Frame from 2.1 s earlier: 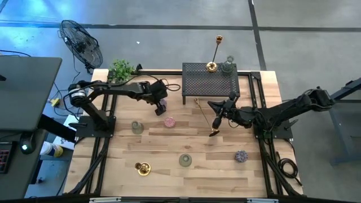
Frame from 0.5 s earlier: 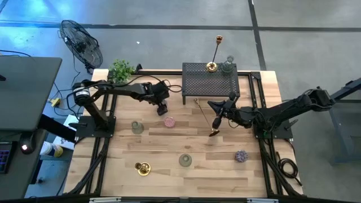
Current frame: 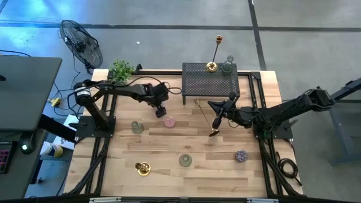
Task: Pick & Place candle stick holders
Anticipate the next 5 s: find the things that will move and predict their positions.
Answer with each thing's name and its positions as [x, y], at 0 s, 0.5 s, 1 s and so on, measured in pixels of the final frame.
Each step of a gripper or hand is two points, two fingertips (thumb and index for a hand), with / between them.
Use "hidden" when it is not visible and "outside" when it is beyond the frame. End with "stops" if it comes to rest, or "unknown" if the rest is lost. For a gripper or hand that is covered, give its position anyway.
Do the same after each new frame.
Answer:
light purple glass candle holder: [161, 104] [159, 105] [164, 92] [172, 80] [186, 69] [193, 65] [194, 66] stops
robot's left gripper: [160, 100]/[164, 111] [156, 101]/[160, 112] [156, 99]/[159, 108] [172, 67]/[178, 75] [189, 62]/[195, 69] [191, 62]/[197, 69] [192, 61]/[198, 68] [193, 64]/[199, 71] [194, 65]/[200, 72] [194, 64]/[200, 72] [193, 60]/[200, 69]

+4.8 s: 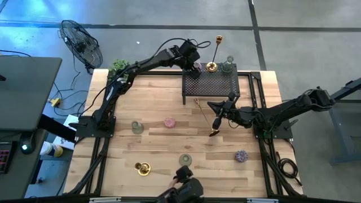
pink glass candle holder: [169, 122] [169, 122] [169, 122] [169, 122] [169, 122] [169, 122] [169, 122] [169, 122] [169, 122] [169, 121] [179, 93]
robot's left gripper: [193, 64]/[200, 72] [188, 58]/[193, 69] [189, 82]/[189, 82] [173, 85]/[173, 85] [166, 99]/[166, 99] [164, 114]/[164, 115] [163, 119]/[164, 126] [168, 117]/[171, 129] [170, 119]/[173, 129] [171, 116]/[174, 126] [179, 85]/[183, 95]
robot's right gripper: [207, 103]/[207, 103] [207, 103]/[207, 103] [207, 106]/[207, 106] [207, 107]/[207, 107] [207, 109]/[207, 109] [204, 118]/[204, 118] stops

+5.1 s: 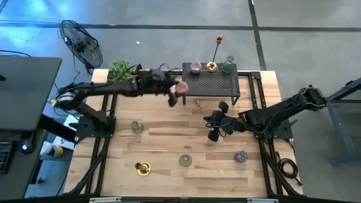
pink glass candle holder: [181, 89] [192, 83] [193, 77] stops
robot's left gripper: [181, 82]/[185, 92] [192, 78]/[196, 86] [191, 72]/[196, 80] [193, 72]/[197, 80] [193, 73]/[198, 80] [194, 73]/[199, 83] [193, 71]/[198, 82] [191, 70]/[197, 81] [181, 94]/[181, 99] [177, 108]/[177, 109] [166, 108]/[166, 108]

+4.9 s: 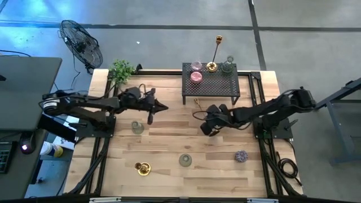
tall gold candlestick: [206, 118] [206, 118] [204, 118] [205, 117] [203, 116] [199, 115] [195, 115] [191, 115] [188, 117] [184, 119] [182, 120]
robot's left gripper: [168, 108]/[168, 108] [164, 106]/[164, 106] [164, 106]/[164, 106] [164, 106]/[164, 106] [164, 107]/[164, 107] [164, 108]/[164, 108] [164, 108]/[164, 108] [164, 107]/[164, 108] [168, 114]/[168, 115] [183, 115]/[181, 123] [182, 118]/[182, 119]
robot's right gripper: [204, 118]/[206, 117] [203, 119]/[206, 117] [203, 121]/[203, 121] [198, 126]/[198, 126] [197, 117]/[197, 116] [193, 116]/[193, 115] [193, 118]/[193, 118] [194, 114]/[194, 114] [186, 116]/[186, 116] [182, 119]/[183, 119] [182, 121]/[182, 120]

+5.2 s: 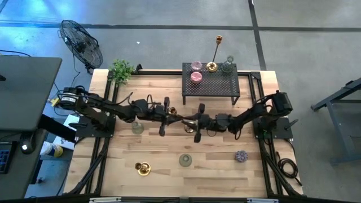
tall gold candlestick: [182, 120] [181, 118] [182, 120] [184, 118] [198, 106] [216, 76] [215, 69] [215, 63] stops
robot's left gripper: [183, 118]/[183, 119] [183, 115]/[183, 116] [184, 118]/[184, 118] [183, 113]/[183, 119] [175, 109]/[175, 118] [174, 108]/[174, 115] stops
robot's right gripper: [182, 121]/[182, 118] [187, 117]/[190, 109] [177, 115]/[179, 109] [178, 114]/[178, 113] [198, 102]/[198, 101] [217, 64]/[218, 63] [213, 54]/[214, 54] [214, 53]/[215, 52] [215, 51]/[216, 50] [213, 52]/[214, 51] [212, 52]/[214, 51]

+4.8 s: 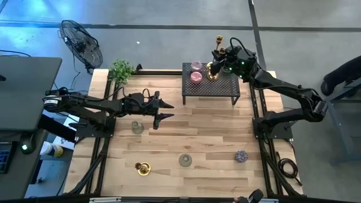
hand on the right: outside outside outside [339, 6]/[332, 12] [356, 51]/[350, 56] outside outside outside outside outside outside
robot's left gripper: [174, 108]/[174, 114] [174, 108]/[174, 114] [174, 108]/[174, 114] [174, 108]/[174, 114] [174, 108]/[174, 114] [174, 108]/[174, 114] [174, 108]/[174, 115] [174, 108]/[174, 115] [174, 107]/[174, 114] [169, 105]/[169, 106] [168, 108]/[168, 108]
robot's right gripper: [213, 52]/[214, 51] [212, 53]/[214, 51] [211, 53]/[212, 52] [212, 51]/[213, 51] [213, 50]/[214, 49] [212, 50]/[212, 49] [211, 50]/[213, 49] [211, 50]/[217, 47] [219, 46]/[226, 42] [223, 66]/[224, 66] [208, 113]/[208, 113]

